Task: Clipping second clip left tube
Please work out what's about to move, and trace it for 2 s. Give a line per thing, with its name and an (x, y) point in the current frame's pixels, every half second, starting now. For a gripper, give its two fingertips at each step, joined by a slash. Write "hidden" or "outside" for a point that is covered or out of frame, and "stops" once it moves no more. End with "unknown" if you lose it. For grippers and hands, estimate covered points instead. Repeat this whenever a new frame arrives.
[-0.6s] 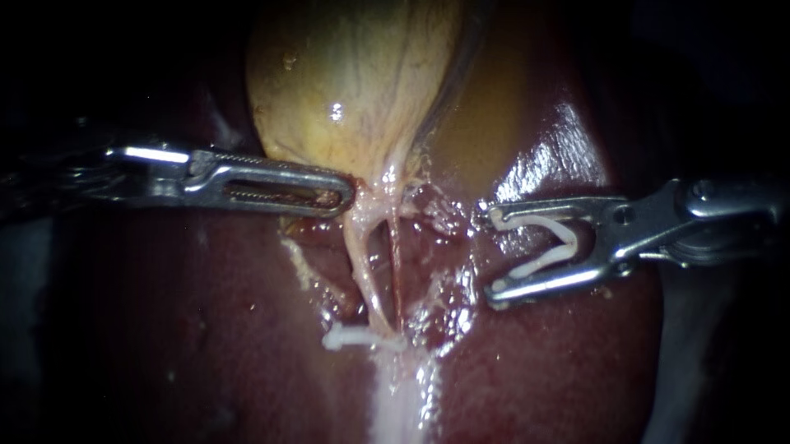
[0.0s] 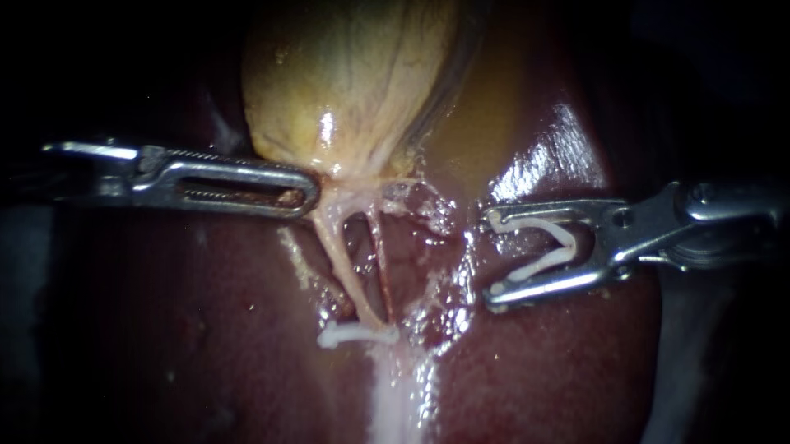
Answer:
white surgical clip: (535, 252) (473, 273) (433, 296) (394, 319) (354, 343)
left gripper: (317, 196)/(311, 190) (326, 203)/(320, 196) (329, 204)/(323, 197) (332, 204)/(326, 198) (336, 205)/(330, 199)
right gripper: (486, 213)/(486, 300) (428, 237)/(418, 322) (390, 264)/(381, 342) (352, 291)/(343, 362) (314, 318)/(305, 382)

